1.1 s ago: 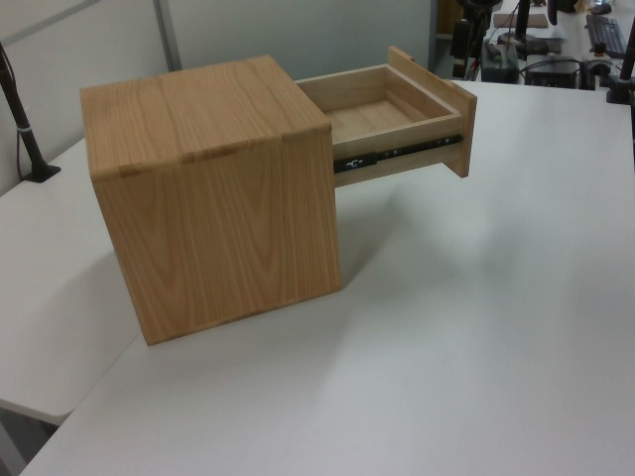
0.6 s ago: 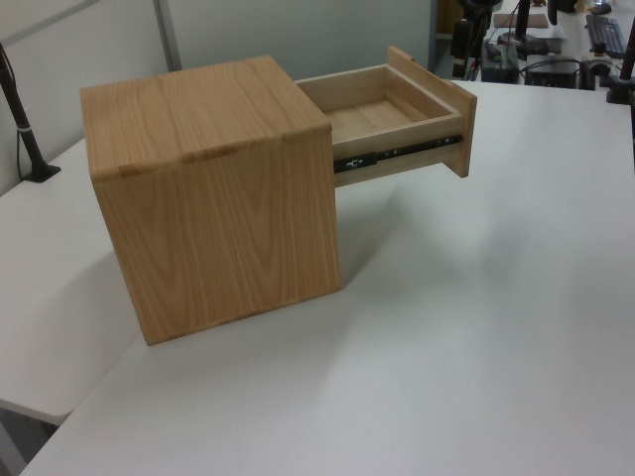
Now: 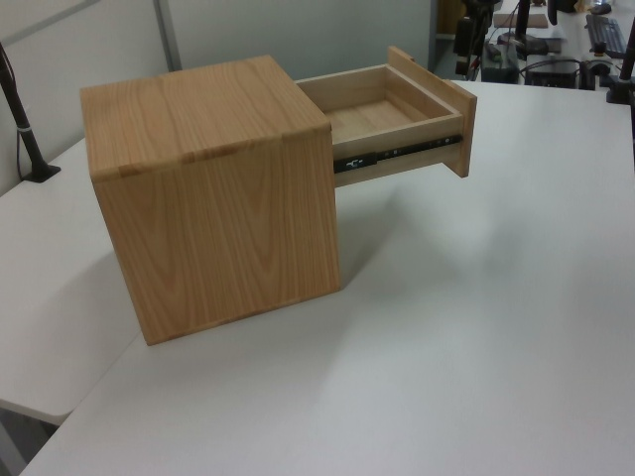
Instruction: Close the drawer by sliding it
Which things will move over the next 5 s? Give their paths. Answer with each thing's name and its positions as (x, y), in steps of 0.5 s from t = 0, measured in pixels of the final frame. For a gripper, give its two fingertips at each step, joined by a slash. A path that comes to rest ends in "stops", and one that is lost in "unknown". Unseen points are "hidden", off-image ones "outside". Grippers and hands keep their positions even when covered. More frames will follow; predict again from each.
wooden drawer: (379, 120) (379, 120) (374, 121) (361, 123) (334, 129) (291, 138) (260, 144) (245, 147) hidden hidden hidden
gripper: (476, 56)/(462, 74) (474, 56)/(479, 73) (456, 85)/(456, 87) (436, 104)/(436, 104) (406, 108)/(405, 108) (369, 116)/(369, 116) (339, 138)/(339, 138) (329, 134)/(329, 134) (321, 132)/(321, 132) (335, 119)/(335, 119) (415, 89)/(413, 89)

